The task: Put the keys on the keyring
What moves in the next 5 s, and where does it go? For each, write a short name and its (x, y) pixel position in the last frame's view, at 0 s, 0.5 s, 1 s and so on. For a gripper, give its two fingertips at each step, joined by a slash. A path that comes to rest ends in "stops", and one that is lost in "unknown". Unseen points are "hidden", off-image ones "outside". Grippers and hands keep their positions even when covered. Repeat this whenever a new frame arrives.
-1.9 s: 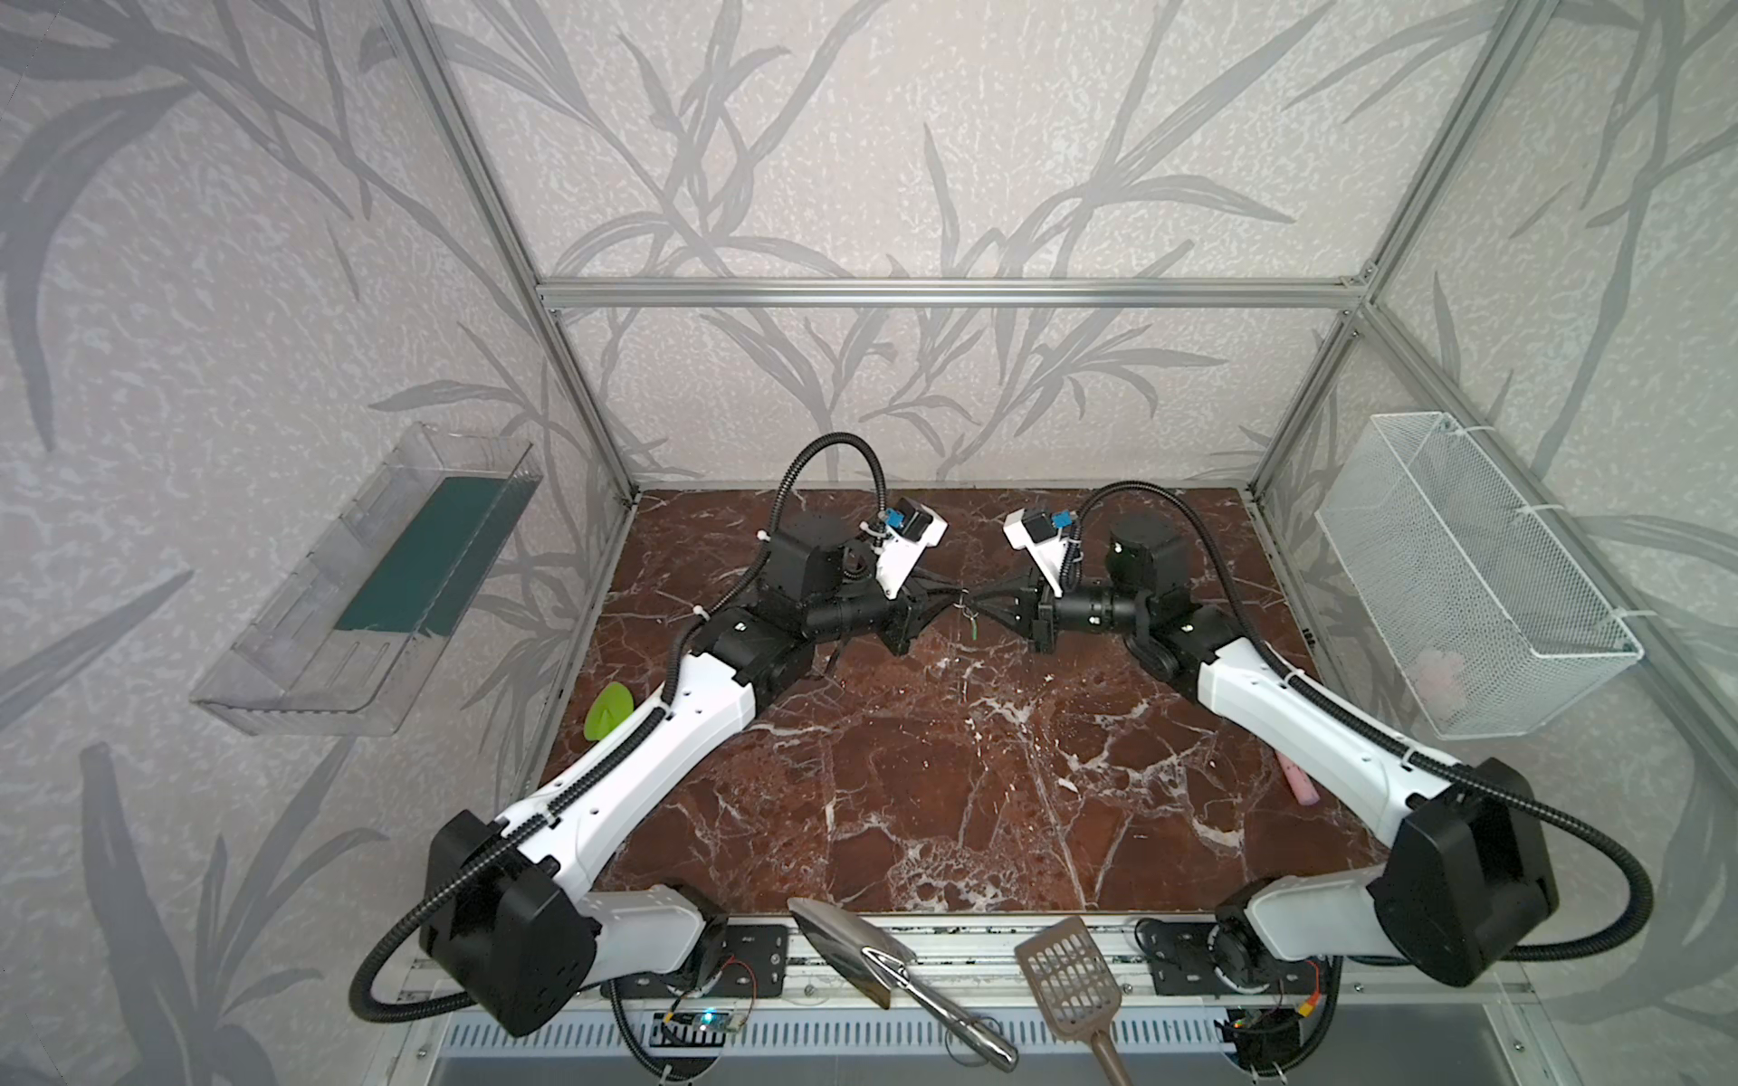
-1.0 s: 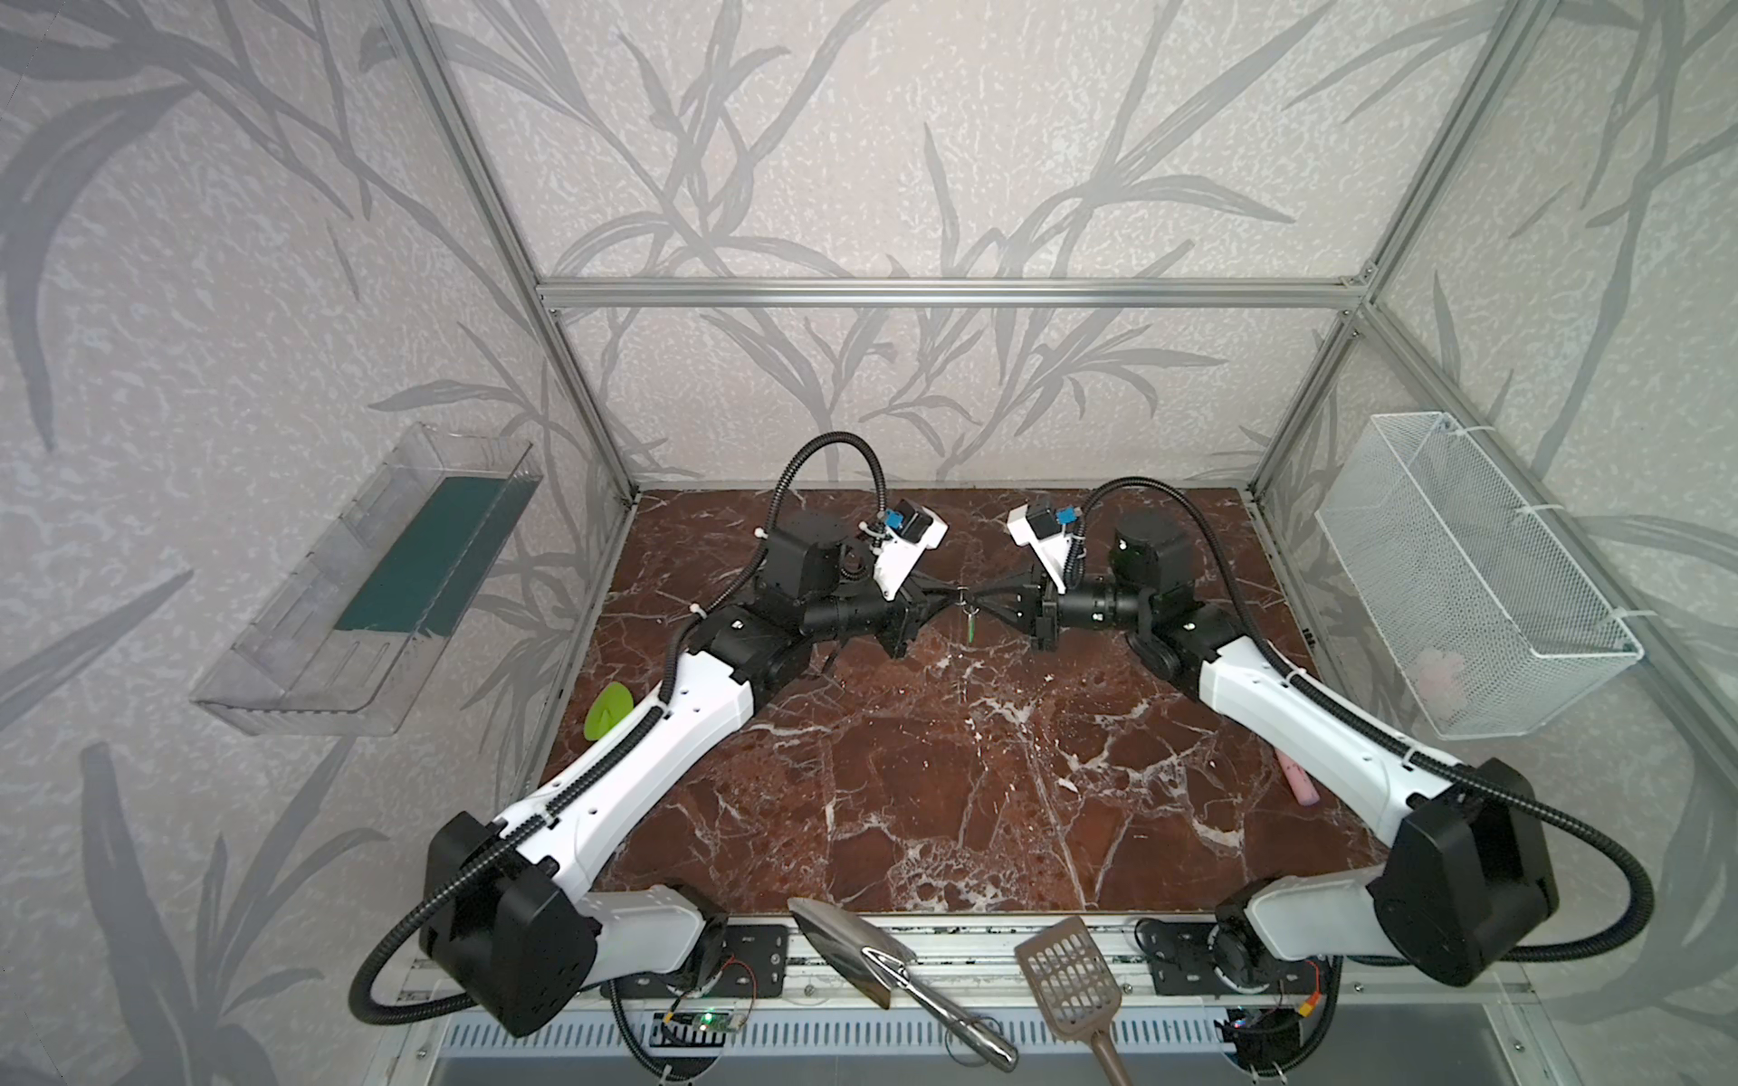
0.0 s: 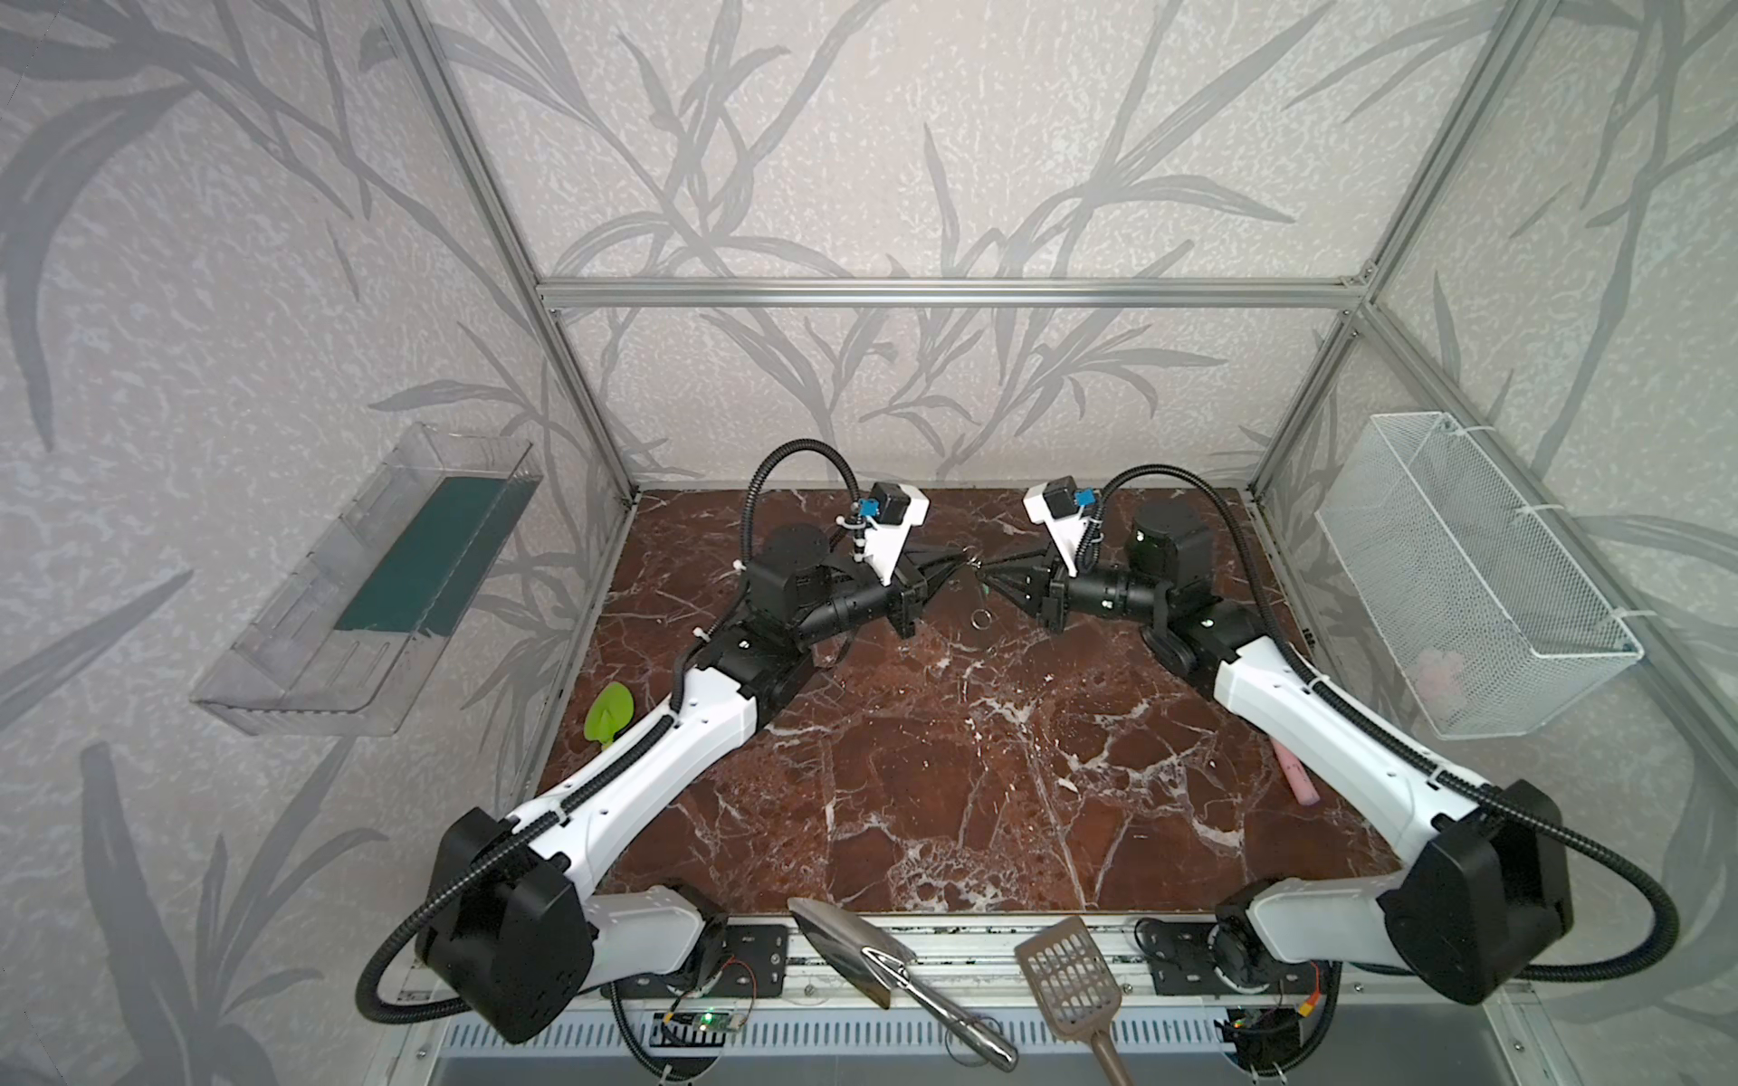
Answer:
grey metal keyring plate: (959, 600) (959, 607) (961, 605) (964, 600) (967, 603) (967, 605) (967, 605) (967, 603) (982, 609) (990, 618) (991, 626)
key with green tag: (978, 573) (978, 575) (980, 573) (983, 570) (983, 586) (988, 592) (986, 589) (988, 586) (994, 605) (998, 617) (1001, 627)
left gripper: (969, 551)/(969, 557) (974, 553)/(974, 559) (975, 554)/(975, 559) (975, 554)/(975, 559) (978, 559)/(978, 565) (978, 562)/(978, 567) (978, 562)/(978, 567) (978, 559)/(978, 565) (954, 562)/(956, 571) (959, 573)/(962, 584) (984, 591)/(986, 599)
right gripper: (980, 567)/(980, 576) (978, 570)/(978, 578) (980, 570)/(980, 580) (983, 570)/(983, 581) (997, 557)/(997, 570) (986, 559)/(986, 570) (980, 562)/(980, 570) (986, 562)/(986, 570) (985, 576)/(985, 582) (986, 592)/(986, 598) (986, 603)/(986, 608)

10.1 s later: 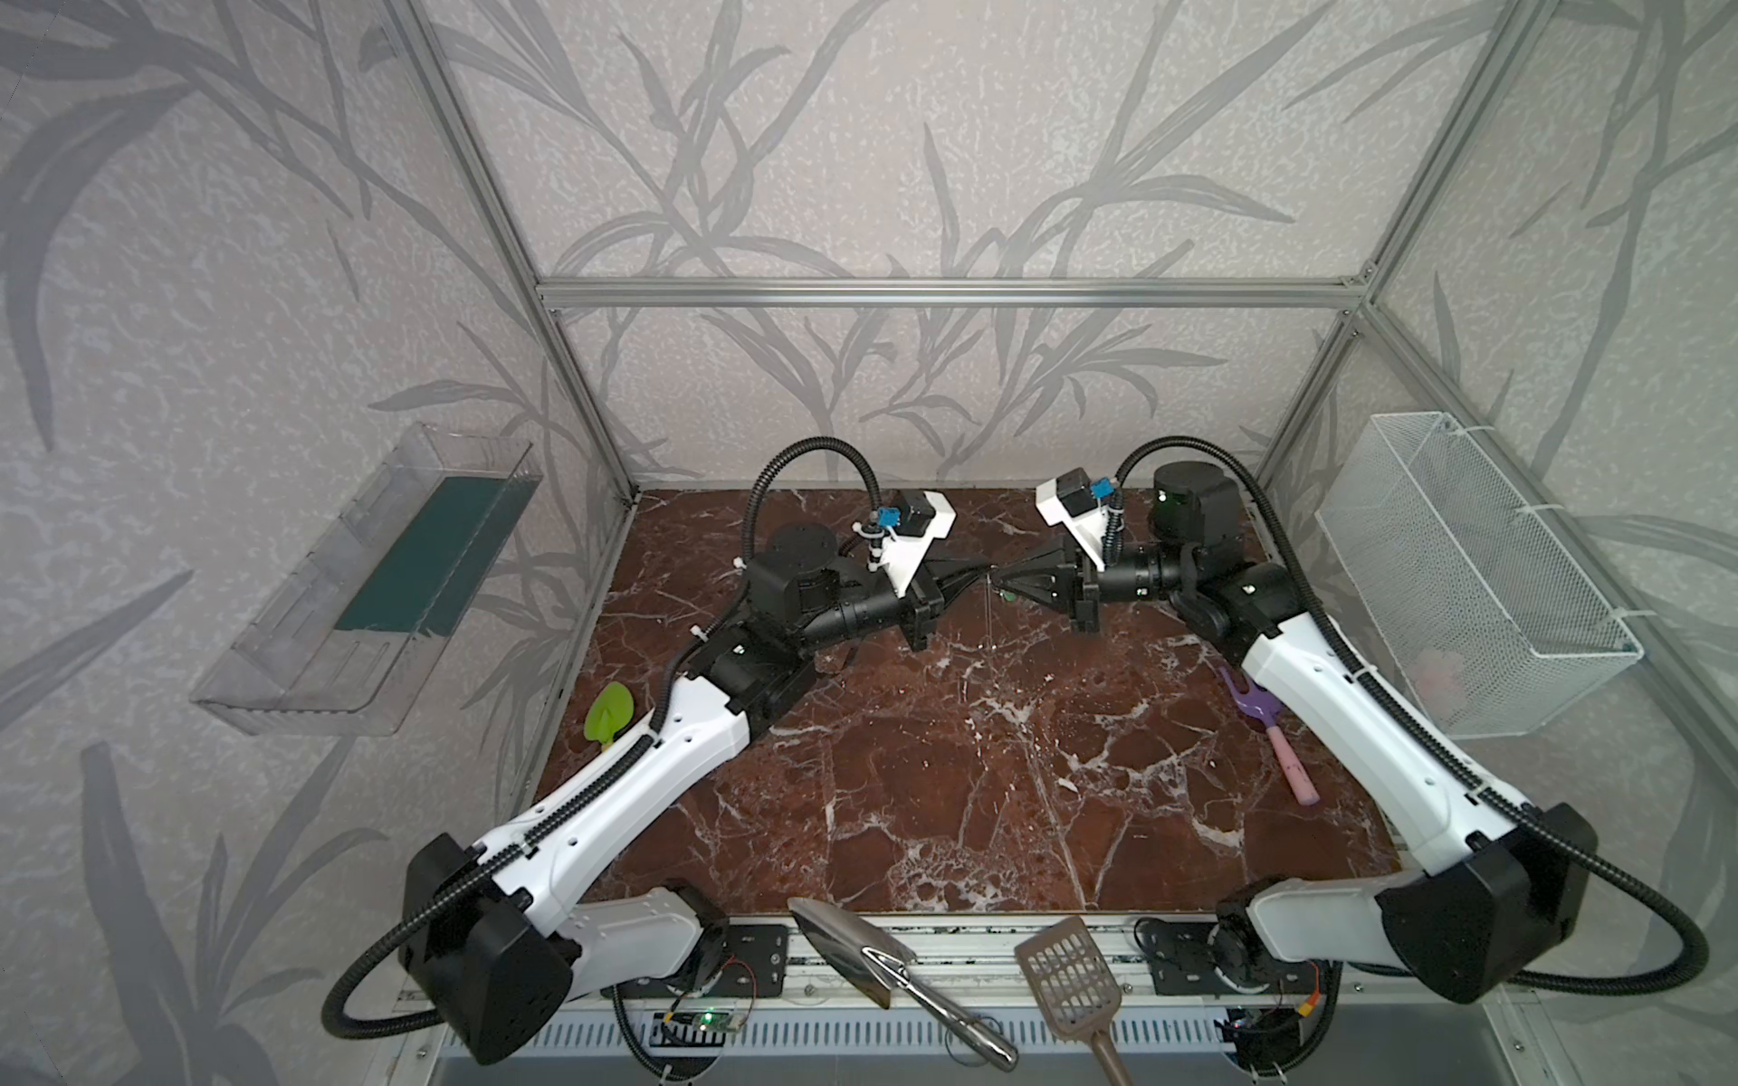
key with green tag: (997, 600) (1000, 609) (1004, 617) (1002, 629) (1002, 631) (1001, 626) (998, 614) (992, 576) stops
left gripper: (988, 562)/(988, 567) (977, 569)/(978, 576) (971, 577)/(974, 587) (994, 592)/(996, 599) (999, 597)/(999, 603) (998, 595)/(998, 600) (992, 583)/(993, 589) (980, 544)/(983, 549) stops

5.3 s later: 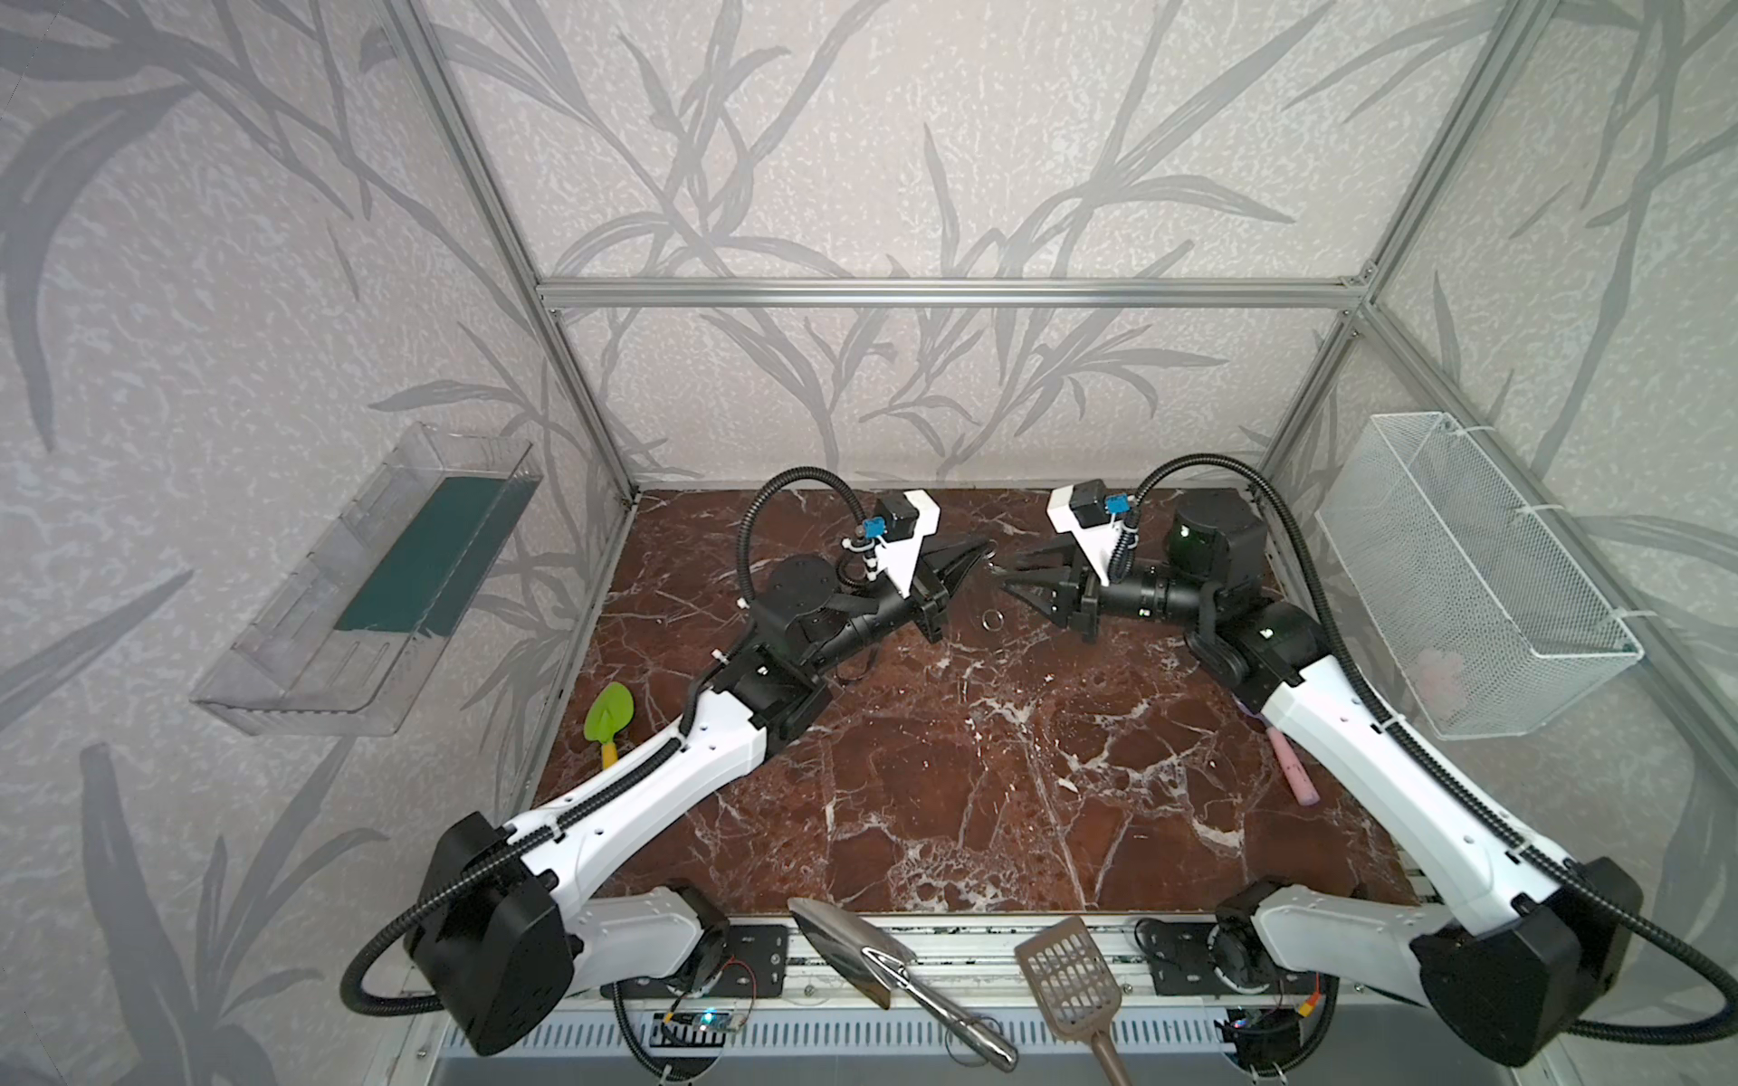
grey metal keyring plate: (986, 584) (987, 588) (987, 592) (988, 597) (999, 597) (994, 623) (994, 627) (995, 626) (998, 618) (999, 606) (998, 601)
key with green tag: (994, 565) (993, 573) (992, 580) (991, 586) (1006, 589) (1004, 622) (1002, 622) (1003, 623) (1005, 610) (1005, 596) (1004, 591)
left gripper: (991, 540)/(994, 546) (990, 546)/(992, 552) (989, 550)/(990, 555) (988, 554)/(988, 559) (961, 551)/(963, 562) (982, 586)/(986, 597) (999, 597)/(999, 605) (997, 597)/(997, 604) (1000, 587)/(1000, 592) (1004, 574)/(1004, 579) (1006, 567)/(1007, 573)
right gripper: (1005, 562)/(1002, 586) (997, 557)/(997, 576) (994, 558)/(994, 573) (991, 559)/(991, 570) (994, 567)/(994, 575) (994, 597)/(994, 603) (994, 597)/(994, 603) (995, 597)/(995, 603) (1003, 592)/(1003, 604) stops

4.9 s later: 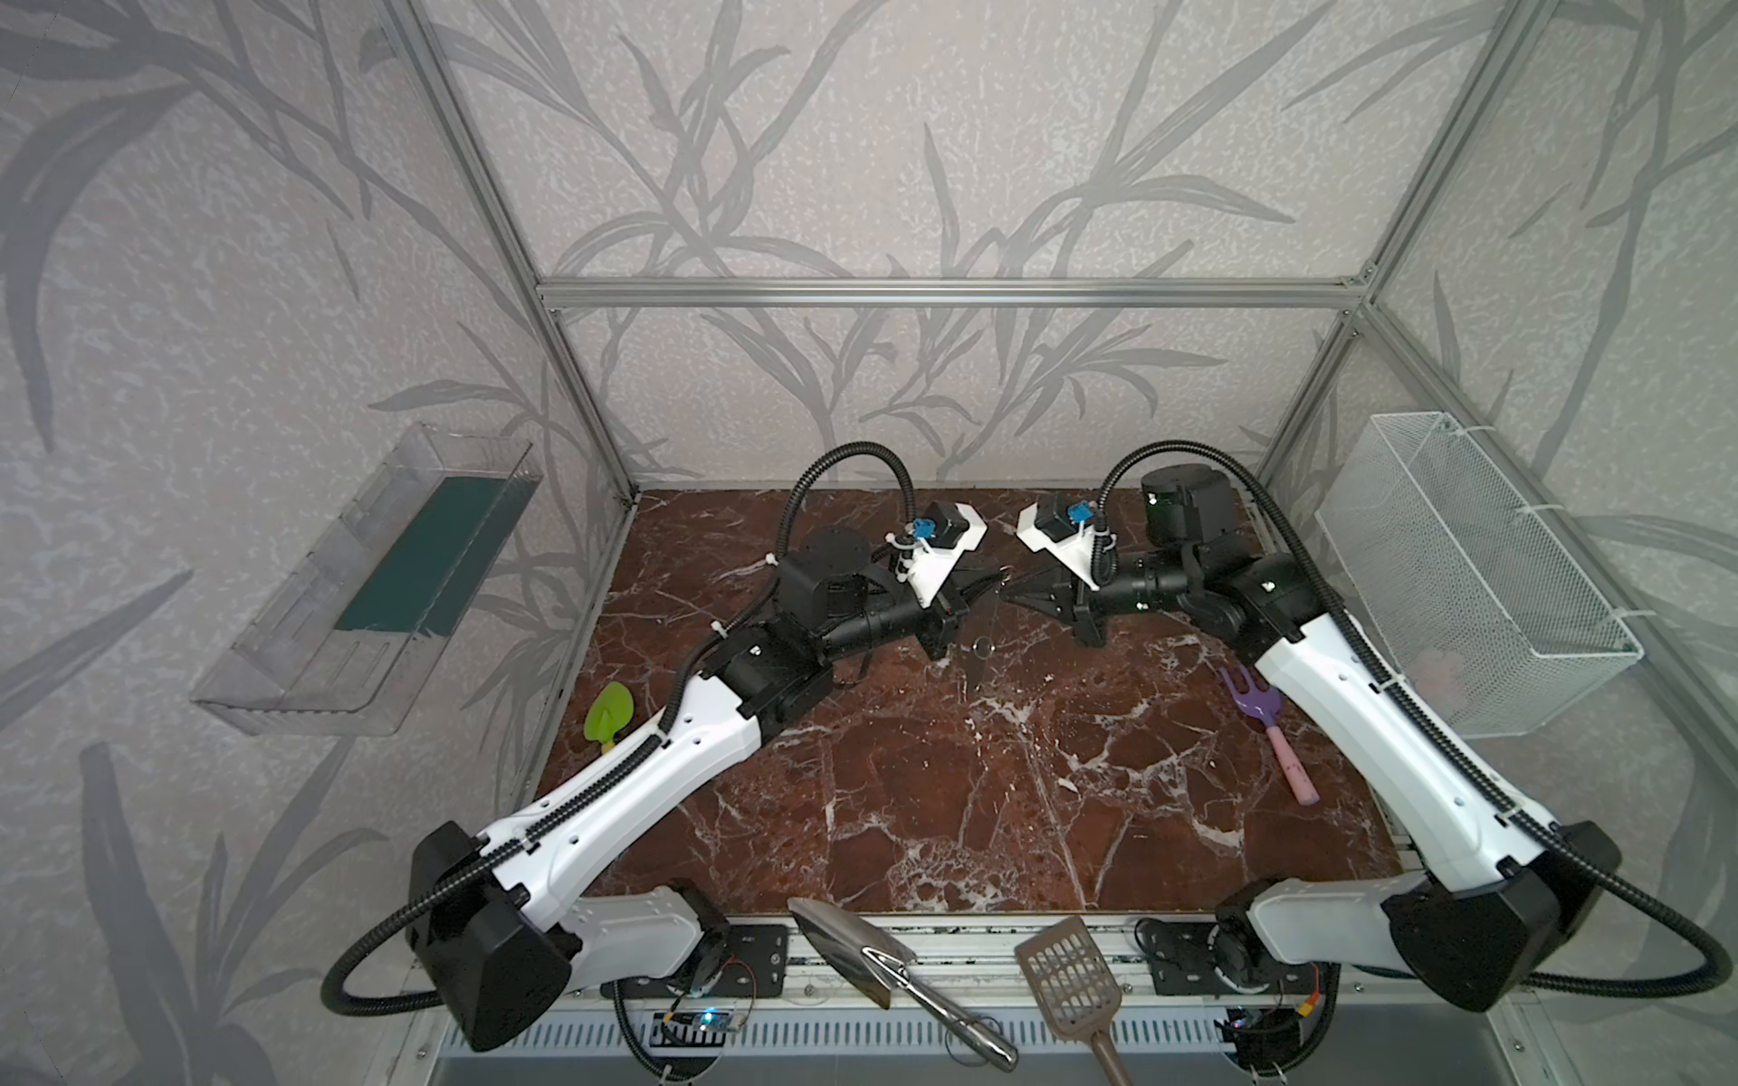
grey metal keyring plate: (999, 603) (994, 596) (988, 589) (983, 593) (979, 596) (976, 586) (971, 574) (967, 572) (971, 563) (952, 546) hidden
left gripper: (1008, 570)/(1008, 576) (1003, 559)/(1004, 564) (997, 543)/(999, 548) (997, 541)/(999, 547) (994, 540)/(997, 546) (961, 553)/(964, 560) (944, 575)/(946, 582) (948, 581)/(948, 586) (951, 579)/(951, 585) (933, 568)/(933, 575) (904, 555)/(904, 563)
right gripper: (1008, 584)/(1005, 597) (1017, 590)/(1010, 610) (1022, 591)/(1012, 615) (998, 585)/(993, 602) (984, 582)/(983, 593) (987, 578)/(987, 585) (987, 571)/(987, 578) (983, 569)/(983, 578) (985, 557)/(983, 569) (997, 547)/(993, 562) (1010, 546)/(1005, 561)

